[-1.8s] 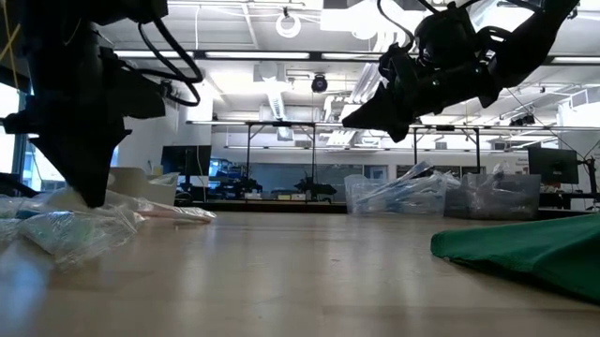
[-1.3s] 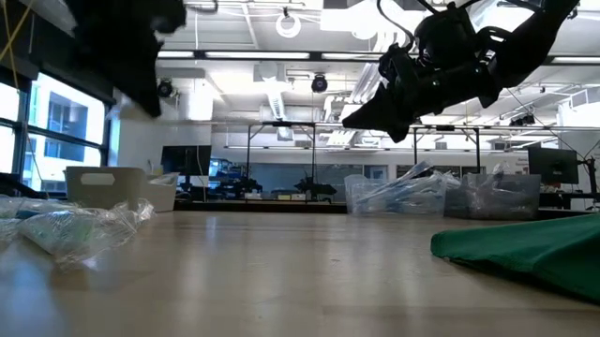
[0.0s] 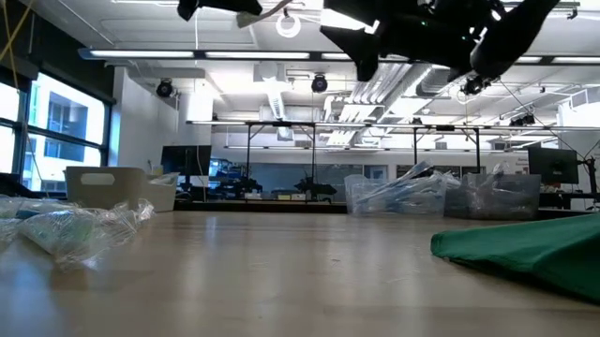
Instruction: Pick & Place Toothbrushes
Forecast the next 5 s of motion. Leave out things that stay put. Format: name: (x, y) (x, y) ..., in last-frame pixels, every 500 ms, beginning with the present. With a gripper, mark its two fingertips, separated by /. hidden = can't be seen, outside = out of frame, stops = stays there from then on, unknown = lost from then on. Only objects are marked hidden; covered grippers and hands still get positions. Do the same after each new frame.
wrapped pink and white toothbrush: (268, 12) (272, 11) (273, 13) (274, 14) (279, 23) (312, 75) (405, 98) (441, 147) (467, 168) (475, 186) (480, 189)
robot's left gripper: (260, 12)/(260, 12) (266, 13)/(266, 13) (265, 15)/(265, 15) (265, 15)/(265, 15) (262, 17)/(267, 9) (208, 24)/(213, 16) (179, 82)/(186, 80) (165, 107)/(172, 107) stops
robot's right gripper: (328, 6)/(323, 29) outside/(280, 4) outside outside outside (303, 50)/(303, 50) (388, 84)/(388, 84) (423, 131)/(423, 131) (447, 154)/(447, 154) (463, 184)/(463, 184) (461, 181)/(471, 176)

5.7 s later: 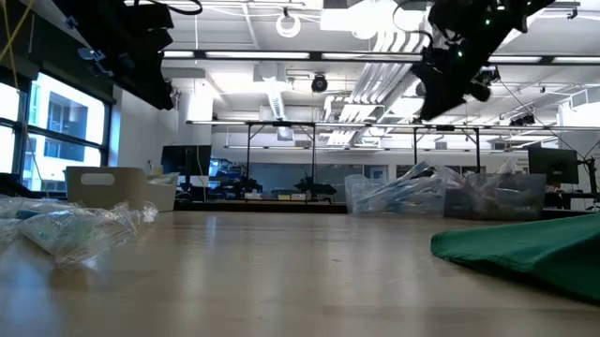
wrapped red and white toothbrush: (129, 215) (129, 215) (129, 215) (129, 215) (129, 215) (129, 215) (129, 215) (129, 215) (129, 215) (142, 218) (155, 221)
robot's left gripper: (165, 107)/(172, 107) (166, 108)/(172, 108) (192, 103)/(199, 100) (191, 102)/(200, 93) (166, 156)/(173, 153) (141, 189)/(142, 188) (180, 159)/(180, 159) (137, 168)/(137, 168) (130, 168)/(145, 166) (114, 210)/(133, 210) (129, 229)/(149, 228)
robot's right gripper: (422, 121)/(428, 122) (365, 111)/(368, 114) (297, 71)/(297, 76) (320, 91)/(321, 94) (324, 101)/(326, 103) stops

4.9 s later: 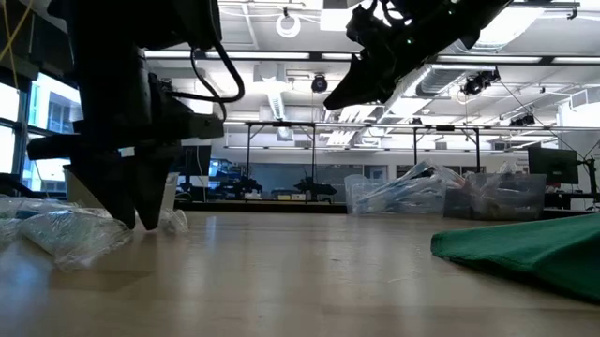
wrapped red and white toothbrush: (155, 221) (157, 221) (162, 221) (166, 221) (169, 222) (169, 222) (170, 222) (170, 222) (168, 222) (170, 221) (176, 218)
robot's left gripper: (130, 228)/(149, 228) (137, 213)/(157, 211) (171, 208)/(192, 202) (168, 209)/(189, 202) (165, 209)/(187, 203) (163, 210)/(184, 205) (160, 213)/(181, 208) (159, 213)/(181, 208) (158, 226)/(180, 223) (156, 228)/(175, 225) (164, 227)/(165, 227)

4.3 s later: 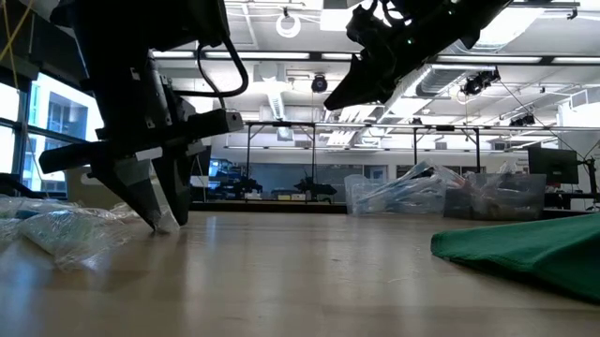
wrapped red and white toothbrush: (167, 222) (173, 219) (187, 211) (220, 148) (283, 69) (306, 44) (306, 44) (306, 44) (306, 47) (309, 54) (332, 78)
robot's left gripper: (158, 227)/(180, 223) (163, 227)/(166, 227) (169, 219)/(169, 219) (217, 154)/(217, 154) (281, 67)/(281, 67) (290, 49)/(290, 49) (291, 48)/(291, 48) (291, 48)/(291, 48) (290, 49)/(290, 49) (288, 52)/(289, 51) (283, 58)/(290, 50)
robot's right gripper: (326, 105)/(328, 107) (326, 105)/(328, 107) (327, 105)/(328, 107) (347, 74)/(347, 77) (361, 51)/(357, 56) (348, 51)/(346, 57) (331, 26)/(331, 45) (317, 15)/(315, 34) (316, 24)/(316, 30) (316, 29)/(316, 29) (322, 47)/(322, 47)

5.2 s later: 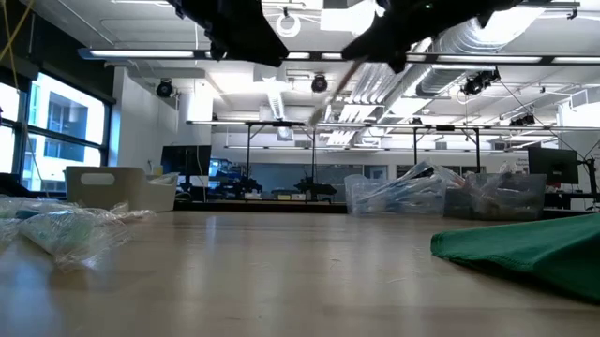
wrapped red and white toothbrush: (341, 87) (413, 113) (443, 137) (460, 156) (458, 168) (456, 179) (459, 180) (467, 175) (469, 175) (467, 182) (467, 182)
robot's left gripper: (281, 62)/(287, 54) (274, 79)/(280, 74) (276, 92)/(282, 88) (276, 92)/(281, 88) (276, 92)/(281, 88) (276, 92)/(281, 88) (276, 92)/(281, 88) (271, 98)/(276, 94) stops
robot's right gripper: (340, 55)/(340, 56) (407, 87)/(408, 86) (439, 112)/(439, 112) (449, 134)/(450, 133) (444, 159)/(445, 159) (446, 167)/(450, 165) (448, 166)/(458, 157) (469, 154)/(478, 149) (467, 141)/(473, 138) (467, 139)/(473, 138) (424, 132)/(428, 133)

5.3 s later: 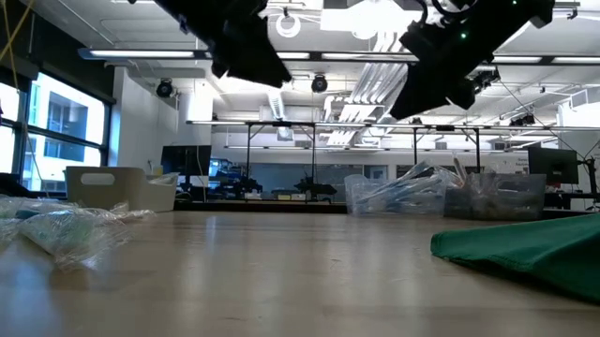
wrapped green and white toothbrush: (66, 234) (66, 234) (66, 234) (66, 234) (66, 234) (66, 234) (66, 235) (67, 239) (116, 238) (165, 228) (155, 227)
robot's left gripper: (281, 86)/(289, 79) (229, 95)/(236, 88) (146, 116)/(161, 108) (71, 133)/(94, 132) (31, 147)/(55, 151) (69, 153)/(93, 150) (139, 154)/(118, 139) (62, 217)/(8, 207) (94, 250)/(51, 254) (158, 232)/(140, 242) (162, 235)/(160, 236)
robot's right gripper: (393, 116)/(396, 118) (388, 107)/(391, 111) (377, 95)/(380, 98) (377, 95)/(380, 98) (378, 97)/(381, 99) (378, 97)/(381, 100) (382, 108)/(385, 111) (378, 102)/(381, 105) stops

